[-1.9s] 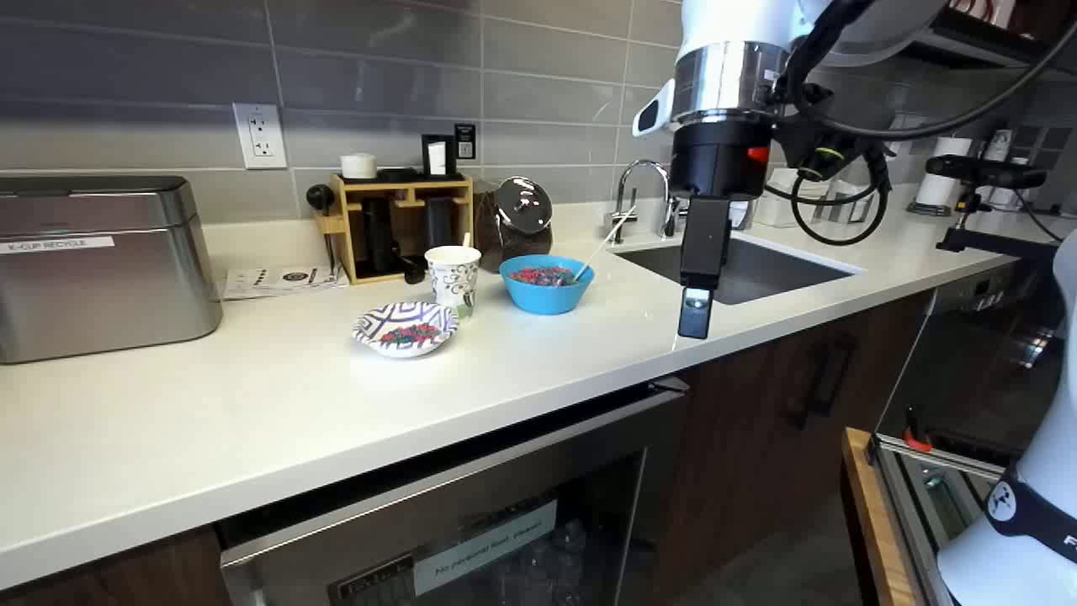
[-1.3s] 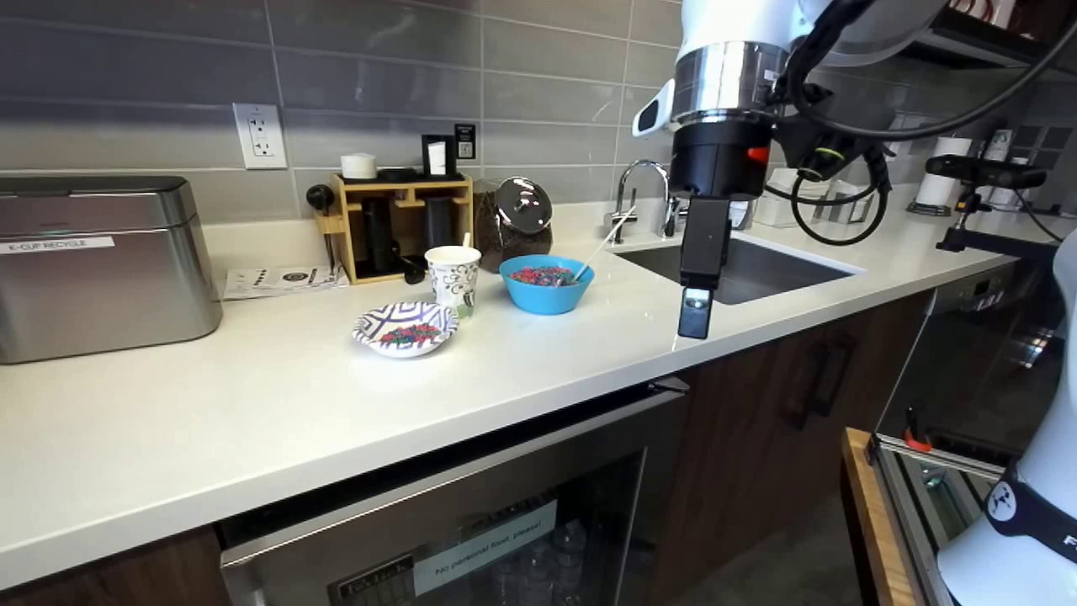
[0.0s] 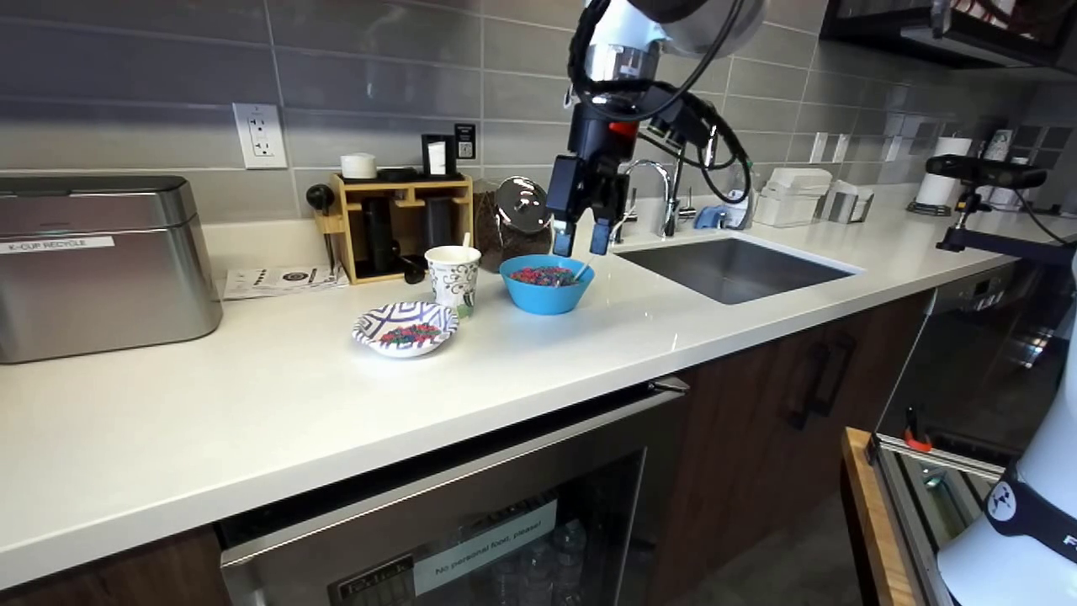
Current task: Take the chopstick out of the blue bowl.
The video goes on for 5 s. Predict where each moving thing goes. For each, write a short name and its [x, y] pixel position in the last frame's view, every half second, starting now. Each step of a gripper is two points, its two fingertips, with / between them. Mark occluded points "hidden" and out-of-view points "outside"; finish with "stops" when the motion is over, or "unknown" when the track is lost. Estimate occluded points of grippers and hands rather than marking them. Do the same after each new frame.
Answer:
gripper: [597, 255]/[565, 258] [575, 230]/[539, 245] [582, 226]/[543, 245] [602, 215]/[565, 236] [599, 224]/[565, 245] [607, 233]/[575, 255] [617, 238]/[586, 258] [603, 250]/[589, 257] [593, 246]/[587, 248] stops

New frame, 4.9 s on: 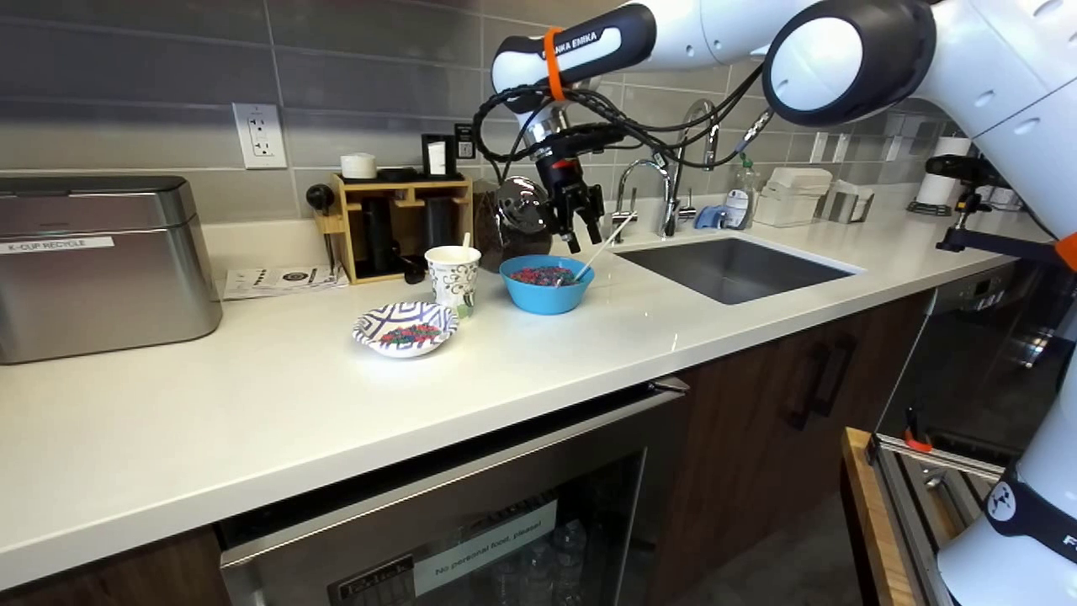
white chopstick: [601, 247] [601, 247] [601, 247] [600, 249] [598, 247] [600, 233] [573, 209] [554, 195] [565, 202] [584, 213] [589, 221]
gripper: [599, 242]/[579, 251] [597, 251]/[585, 257] [600, 254]/[592, 258] [601, 256]/[599, 258] [600, 253]/[598, 254] [604, 238]/[602, 238] [579, 215]/[577, 215] [550, 191]/[548, 191] [566, 205]/[563, 205] [587, 213]/[584, 214] [589, 220]/[587, 221]

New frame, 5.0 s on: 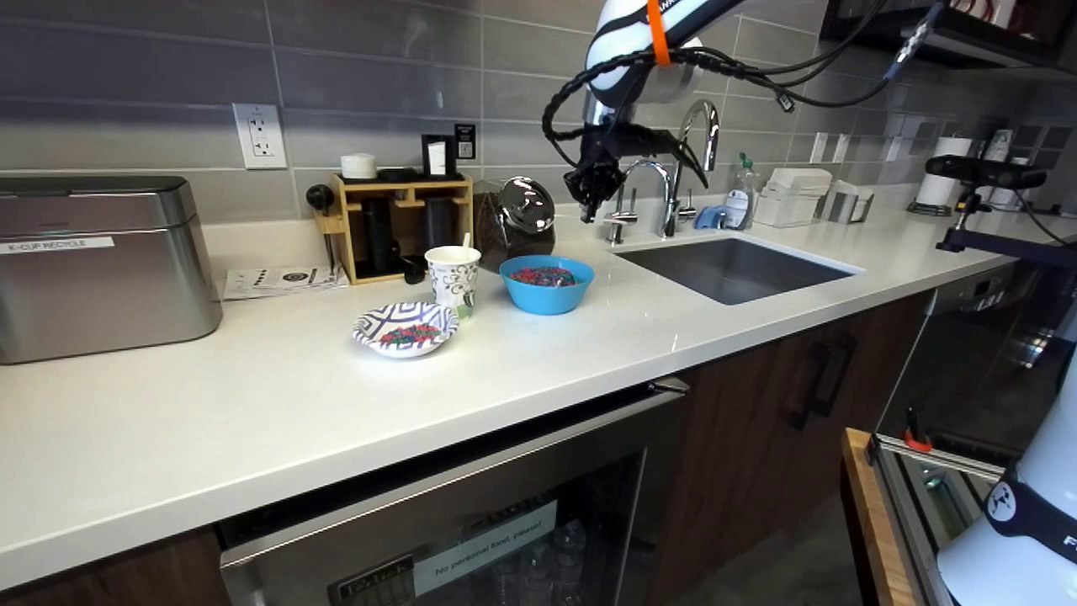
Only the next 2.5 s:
white chopstick: [589, 221] [607, 246] [624, 271] [630, 287] [631, 301] [631, 301]
gripper: [589, 220]/[587, 221] [606, 246]/[604, 246] [623, 272]/[620, 272] [627, 286]/[623, 287] [632, 273]/[610, 280] [657, 229]/[620, 237]

